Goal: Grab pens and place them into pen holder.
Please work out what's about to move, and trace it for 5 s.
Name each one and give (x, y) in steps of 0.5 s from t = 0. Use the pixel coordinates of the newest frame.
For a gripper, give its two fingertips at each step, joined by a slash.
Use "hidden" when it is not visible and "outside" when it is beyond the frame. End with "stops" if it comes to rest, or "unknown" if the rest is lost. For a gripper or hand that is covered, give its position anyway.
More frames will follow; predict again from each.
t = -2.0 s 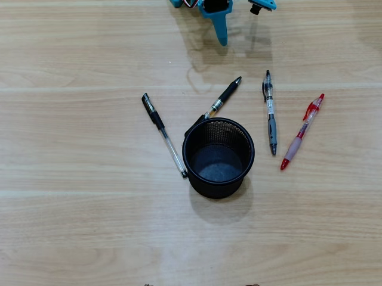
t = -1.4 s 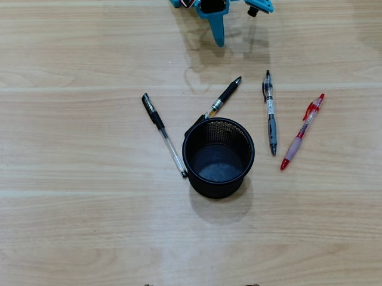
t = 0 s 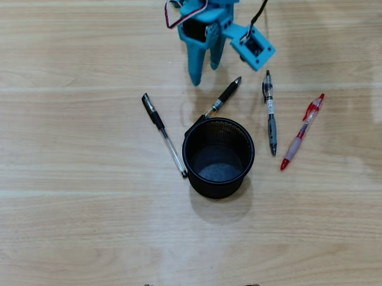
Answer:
black mesh pen holder: (218, 158) (212, 155) (203, 156) (203, 156) (212, 164) (213, 167) stops
clear pen with black cap: (164, 135) (164, 136) (162, 136) (162, 136) (162, 136) (162, 136) (152, 130) (165, 130) (240, 170) (213, 172) (214, 174)
gripper: (217, 80)/(200, 75) (177, 102)/(161, 84) (160, 112)/(142, 96) (136, 96)/(126, 75) (171, 110)/(158, 90) (170, 123)/(163, 111) (151, 123)/(150, 120) (167, 135)/(165, 133) (242, 176)/(241, 176) (216, 176)/(215, 175) (209, 166)/(207, 167)

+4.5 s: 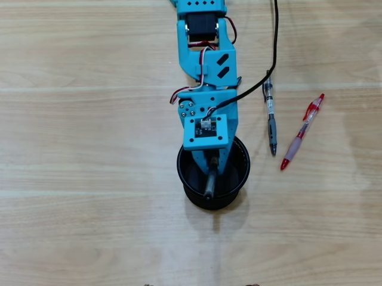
clear pen with black cap: (213, 172) (214, 174) (215, 176) (216, 178) stops
black click pen: (213, 108) (213, 108) (213, 108) (213, 108) (213, 108) (204, 103) (193, 98) (181, 92) (213, 109) (217, 127) (202, 146)
gripper: (216, 176)/(215, 175) (209, 166)/(207, 167) (202, 55)/(190, 44) (239, 67)/(237, 50) (236, 102)/(236, 86) (223, 104)/(225, 88) (221, 103)/(221, 100) (192, 86)/(193, 82) (197, 104)/(196, 105) (235, 156)/(234, 157) (224, 161)/(221, 160)

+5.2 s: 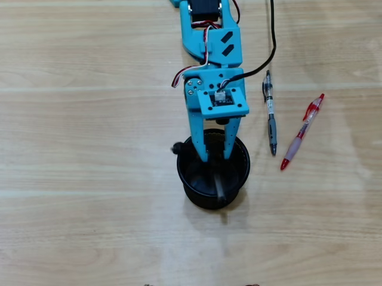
clear pen with black cap: (217, 179) (213, 180) (211, 180) (211, 180) (211, 180) (211, 180) (211, 180) (206, 179) (202, 178) stops
black click pen: (196, 153) (199, 165) stops
grey grip pen: (270, 113) (270, 113) (270, 113) (270, 112) (272, 117) (254, 141) (230, 170) (218, 179) (213, 178) stops
red pen: (303, 132) (303, 132) (303, 132) (306, 134) (319, 135) (322, 136) stops
gripper: (223, 161)/(219, 160) (255, 82)/(247, 79) (299, 100)/(283, 89) (275, 112)/(268, 105) (273, 116)/(271, 114) (242, 158)/(240, 160) (232, 179)/(231, 179) (225, 180)/(223, 181) (325, 121)/(306, 114) (355, 127)/(339, 117) (327, 136)/(323, 132)

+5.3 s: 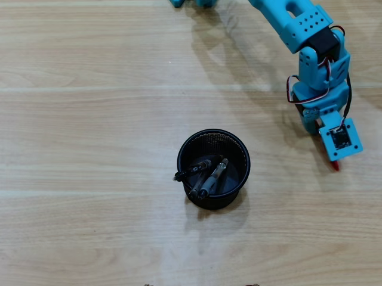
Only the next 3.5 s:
red pen: (319, 132) (254, 98) (236, 135) (221, 166) (220, 170) (221, 169) (218, 185) (217, 189)
gripper: (327, 136)/(325, 134) (254, 100)/(251, 102) (237, 133)/(235, 134) (220, 171)/(218, 172) (220, 171)/(218, 173) (230, 158)/(227, 160) (234, 153)/(230, 156) (246, 92)/(237, 95)

